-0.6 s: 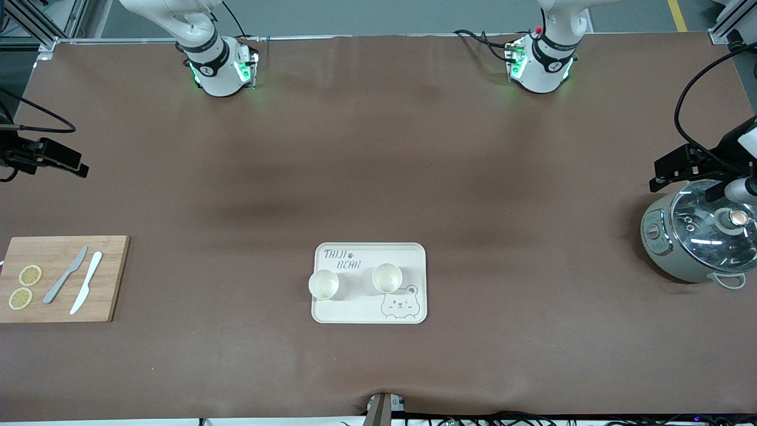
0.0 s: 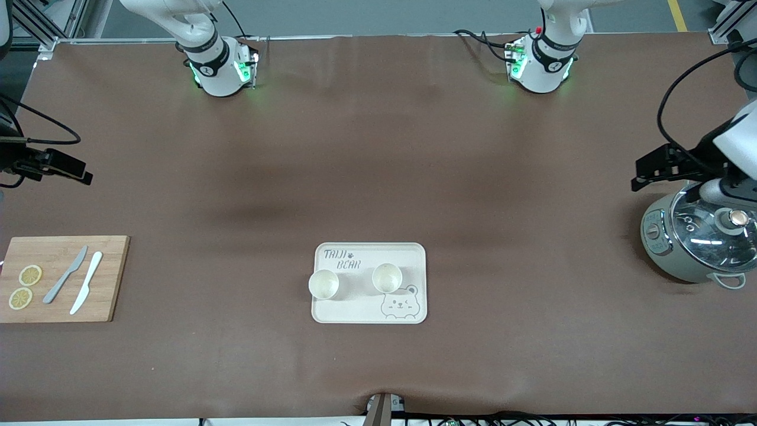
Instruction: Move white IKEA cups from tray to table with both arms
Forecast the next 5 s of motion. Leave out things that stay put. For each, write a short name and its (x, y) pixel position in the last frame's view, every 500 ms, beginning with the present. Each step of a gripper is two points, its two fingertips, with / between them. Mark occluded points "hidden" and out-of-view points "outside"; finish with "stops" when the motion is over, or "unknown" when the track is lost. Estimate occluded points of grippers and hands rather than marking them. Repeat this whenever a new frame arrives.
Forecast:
white cup: (387, 278) (387, 278) (387, 278) (387, 278) (387, 278) (387, 278) (388, 278) (390, 277) (411, 269) (471, 246) (527, 224)
robot's left gripper: (633, 187)/(683, 198) (539, 205)/(582, 216) (429, 234)/(468, 239) (393, 255)/(427, 262) (392, 273)/(425, 279) (398, 282)/(431, 288) (392, 281)/(424, 286) (395, 280)/(405, 281) (410, 281)/(411, 282) (470, 262)/(472, 262) (541, 228)/(542, 229)
robot's right gripper: (44, 177)/(90, 180) (45, 177)/(90, 180) (77, 196)/(118, 197) (134, 230)/(169, 234) (185, 255)/(217, 263) (236, 272)/(265, 284) (274, 272)/(303, 282) (292, 268)/(322, 276) (298, 271)/(322, 276) (316, 274)/(317, 275) (309, 283)/(310, 283)

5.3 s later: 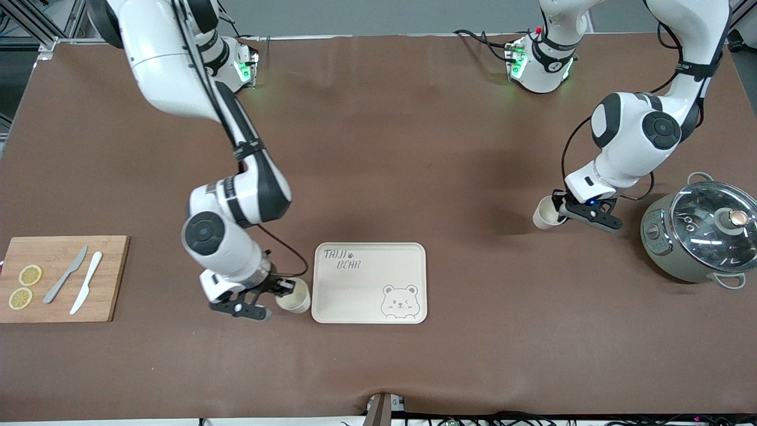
white cup: (293, 296) (235, 308) (181, 310) (152, 300) (160, 293) (166, 288) stops
robot's left gripper: (560, 220)/(561, 221) (552, 222)/(553, 222) (545, 223)/(552, 226) (548, 219)/(577, 232) (573, 243)/(609, 254) (524, 265)/(561, 271) (497, 267)/(538, 268) (568, 216)/(616, 222) (604, 165)/(655, 172) (602, 166)/(652, 174) (613, 172)/(664, 182)
robot's right gripper: (279, 293)/(280, 294) (220, 308)/(221, 308) (166, 313)/(167, 313) (136, 301)/(137, 301) (150, 291)/(152, 290) (140, 293)/(163, 288) (118, 301)/(152, 293) (86, 287)/(125, 282) (61, 248)/(100, 249) (32, 220)/(75, 223) (6, 186)/(51, 191)

